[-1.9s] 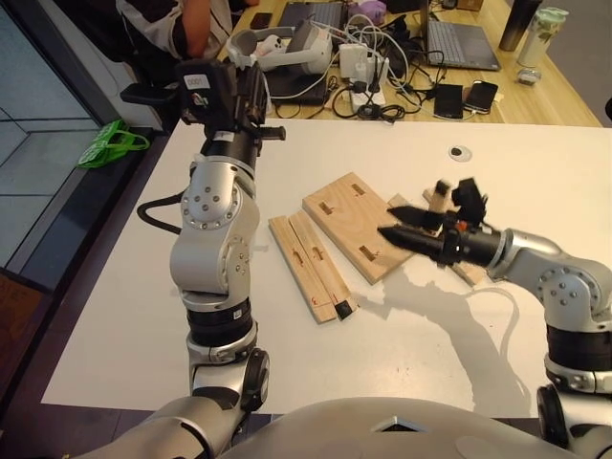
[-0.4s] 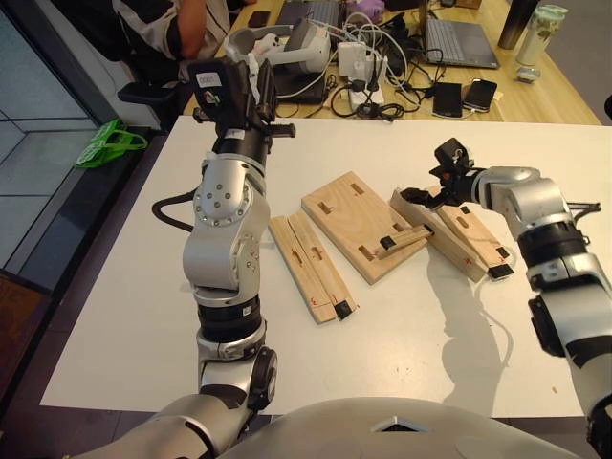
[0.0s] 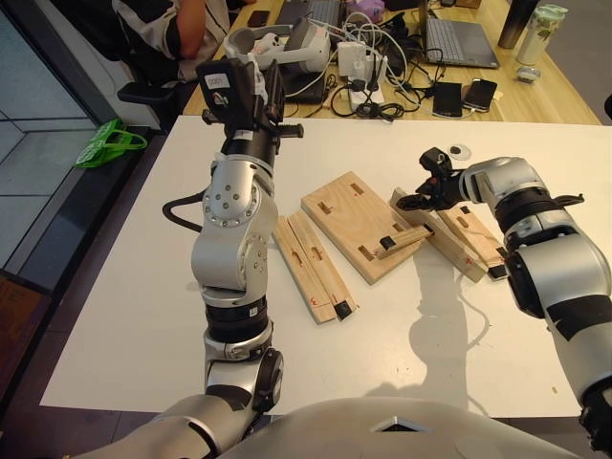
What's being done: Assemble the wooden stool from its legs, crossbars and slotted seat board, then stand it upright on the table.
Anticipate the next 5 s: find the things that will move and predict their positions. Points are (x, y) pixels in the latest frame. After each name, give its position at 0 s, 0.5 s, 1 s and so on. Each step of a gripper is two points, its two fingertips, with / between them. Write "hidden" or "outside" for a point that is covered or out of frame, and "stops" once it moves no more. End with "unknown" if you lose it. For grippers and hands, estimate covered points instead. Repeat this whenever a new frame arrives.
wooden leg with attached crossbar: (434, 234) (435, 233) (404, 140) (425, 160) (445, 180) (443, 180) (435, 176) (435, 171) (440, 168) (434, 174) (435, 181)
left gripper: (251, 60)/(275, 60) (253, 57)/(278, 57) (244, 51)/(269, 50) (231, 49)/(257, 48) (219, 47)/(244, 45) (221, 48)/(247, 46) (229, 55)/(255, 53) (237, 70)/(262, 69) stops
right gripper: (397, 204)/(412, 195) (404, 208)/(415, 198) (410, 99)/(421, 92) (439, 122)/(449, 117) (468, 145)/(477, 142) (466, 144)/(475, 142) (456, 138)/(466, 137) (457, 136)/(467, 135) (461, 133)/(471, 132) (450, 146)/(468, 139) (452, 157)/(472, 150)

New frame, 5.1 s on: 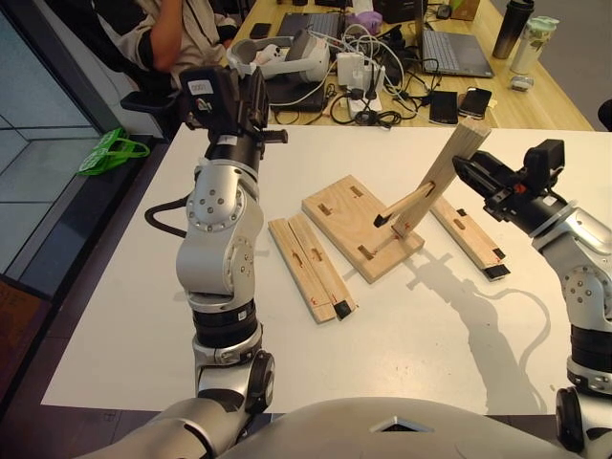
slotted wooden seat board: (363, 228) (356, 228) (345, 212) (330, 211) (355, 190) (367, 184) stops
wooden leg with attached crossbar: (436, 182) (419, 195) (416, 178) (395, 171) (416, 153) (431, 147) stops
left gripper: (233, 68)/(258, 67) (229, 65)/(254, 64) (231, 65)/(256, 64) (232, 65)/(257, 64) (230, 64)/(255, 63) (227, 63)/(253, 62) (241, 118)/(264, 120) (260, 187)/(279, 193) (276, 237)/(293, 245) (286, 205)/(304, 211) (295, 174)/(314, 178)
right gripper: (453, 159)/(473, 152) (426, 194)/(443, 185) (423, 177)/(440, 170) (401, 170)/(417, 159) (422, 152)/(436, 142) (439, 199)/(455, 184) (411, 230)/(427, 213) (372, 252)/(387, 234) (339, 272)/(353, 253) (324, 282)/(341, 265) (310, 292)/(329, 277)

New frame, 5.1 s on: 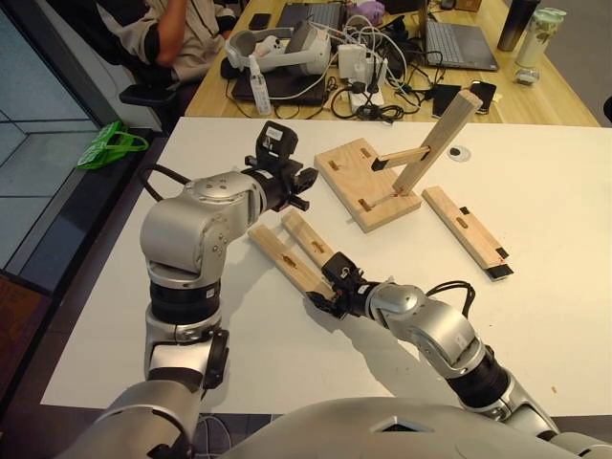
wooden leg marked with red 3: (292, 268) (287, 264) (281, 165) (288, 75) (303, 34) (308, 24) (304, 36) (300, 48) (291, 61) (280, 75) (271, 85)
left gripper: (297, 167)/(317, 171) (274, 132)/(297, 136) outside outside (232, 0)/(263, 0) (238, 0)/(268, 1) (246, 0)/(277, 3) (255, 0)/(285, 4) (259, 15)/(288, 18) (260, 40)/(288, 40) (262, 59)/(288, 57)
right gripper: (307, 294)/(326, 279) (310, 293)/(324, 280) (306, 216)/(327, 203) (307, 146)/(336, 131) (314, 114)/(346, 97) (322, 107)/(353, 86) (329, 117)/(358, 91) (337, 126)/(363, 96) (357, 149)/(382, 122) (387, 182)/(410, 161) (405, 207)/(426, 192)

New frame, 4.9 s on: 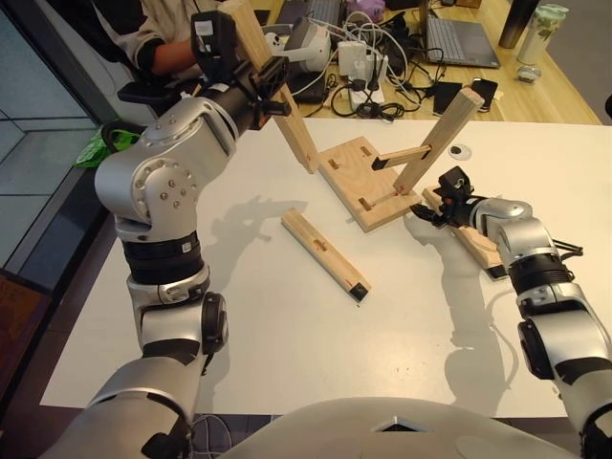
slotted wooden seat board: (368, 184) (361, 184) (359, 185) (359, 185) (359, 185) (359, 185) (355, 186) (341, 201) (364, 186) stops
wooden leg with attached crossbar: (433, 146) (420, 150) (415, 151) (415, 151) (415, 151) (415, 151) (407, 156) (396, 169) (412, 162) stops
wooden leg marked with red 3: (271, 86) (273, 80) (279, 94) (281, 102) (281, 98) (280, 93) (280, 91) (271, 99) (269, 101) (282, 119) (296, 136)
left gripper: (261, 60)/(287, 58) (266, 55)/(290, 53) (272, 71)/(295, 68) (273, 80)/(295, 77) (271, 75)/(292, 72) (269, 69)/(290, 66) (268, 67)/(290, 64) (259, 71)/(281, 68) (258, 76)/(279, 73) (269, 95)/(290, 91) (280, 114)/(301, 110)
right gripper: (410, 208)/(432, 192) (384, 205)/(399, 193) (389, 212)/(406, 202) (408, 194)/(426, 186) (421, 156)/(439, 151) (435, 118)/(451, 116) (424, 116)/(441, 113) (417, 129)/(435, 127) (427, 132)/(446, 130) (417, 153)/(436, 153) (406, 175)/(427, 175)

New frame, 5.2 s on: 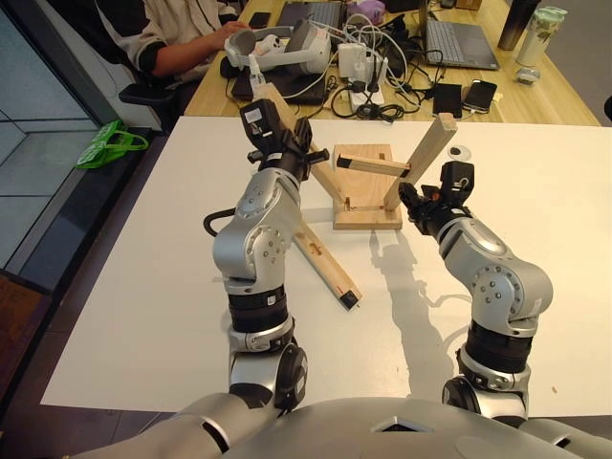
slotted wooden seat board: (366, 186) (366, 186) (366, 186) (366, 186) (365, 186) (365, 186) (364, 187) (358, 188) (356, 189) (352, 192) (351, 192)
wooden leg with attached crossbar: (414, 164) (414, 164) (414, 164) (413, 164) (412, 164) (412, 164) (410, 164) (399, 168) (395, 169) (390, 172) (392, 174)
wooden leg marked with red 3: (301, 143) (293, 152) (287, 151) (291, 150) (299, 156) (295, 145) (293, 142) (290, 155) (295, 158) (301, 158) (304, 159)
left gripper: (285, 121)/(305, 118) (275, 130)/(295, 127) (267, 130)/(286, 126) (270, 129)/(289, 123) (281, 133)/(299, 128) (277, 122)/(297, 117) (274, 118)/(295, 113) (272, 133)/(292, 130) (280, 136)/(299, 133) (289, 137)/(308, 136) (290, 133)/(313, 133)
right gripper: (402, 184)/(424, 185) (393, 179)/(415, 180) (374, 171)/(396, 170) (355, 123)/(378, 123) (363, 65)/(388, 66) (402, 91)/(425, 92) (445, 150)/(467, 153) (412, 163)/(430, 160) (405, 166)/(424, 164) stops

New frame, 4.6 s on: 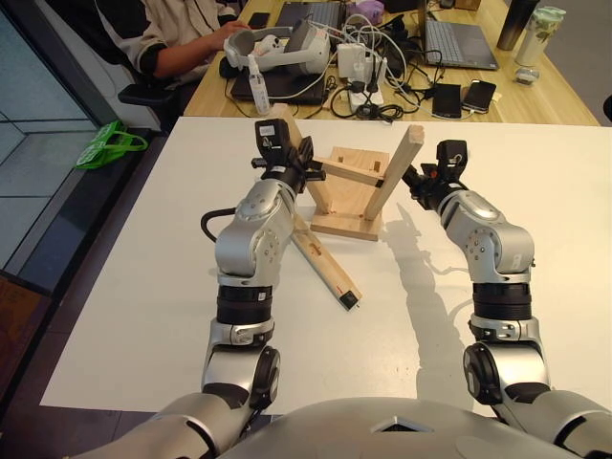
slotted wooden seat board: (351, 192) (352, 192) (352, 192) (353, 192) (358, 195) (362, 199) (362, 200) (362, 200) (362, 200) (363, 197) (376, 192)
wooden leg with attached crossbar: (389, 173) (393, 174) (394, 174) (396, 173) (401, 178) (403, 183) (402, 184) (402, 184) (402, 184) (410, 172) (432, 159)
wooden leg marked with red 3: (302, 158) (304, 160) (305, 161) (307, 166) (311, 169) (314, 172) (315, 172) (315, 171) (315, 171) (319, 169) (352, 173)
left gripper: (291, 137)/(310, 137) (290, 133)/(313, 133) (283, 118)/(313, 117) (279, 115)/(309, 115) (283, 118)/(310, 118) (287, 121)/(313, 122) (286, 120)/(313, 121) (282, 105)/(310, 103) (277, 84)/(307, 78) (245, 28)/(276, 13) (242, 32)/(274, 18)
right gripper: (403, 166)/(423, 164) (404, 168)/(423, 165) (405, 169)/(424, 166) (407, 169)/(426, 166) (407, 169)/(426, 166) (406, 169)/(426, 166) (424, 142)/(447, 142) (411, 118)/(435, 116) (369, 108)/(391, 99) (382, 185)/(405, 173) (409, 174)/(432, 164)

